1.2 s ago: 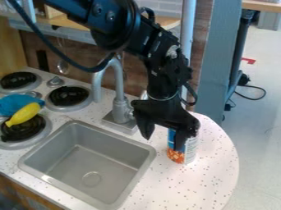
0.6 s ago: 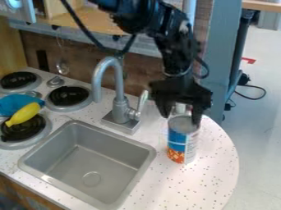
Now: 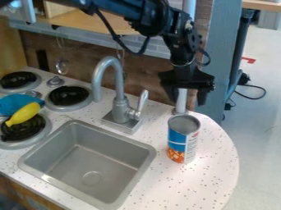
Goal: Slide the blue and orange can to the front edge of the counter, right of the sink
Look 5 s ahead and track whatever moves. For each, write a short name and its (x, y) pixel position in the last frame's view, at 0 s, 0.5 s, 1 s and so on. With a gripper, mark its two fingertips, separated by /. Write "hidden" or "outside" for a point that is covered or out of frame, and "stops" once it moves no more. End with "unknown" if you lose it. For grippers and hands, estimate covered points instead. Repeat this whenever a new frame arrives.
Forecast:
blue and orange can: (183, 139) (183, 139) (183, 139) (182, 141) (178, 147) (177, 157) (176, 169) (171, 181) (166, 186) stops
black robot gripper: (174, 102)/(201, 105) (181, 100)/(207, 103) (181, 104)/(207, 108) (177, 117)/(202, 122) (170, 131)/(196, 136) (169, 139)/(197, 146) (169, 148)/(198, 156) (165, 158)/(194, 167) (166, 151)/(195, 159) (173, 124)/(203, 129) (162, 109)/(192, 114)

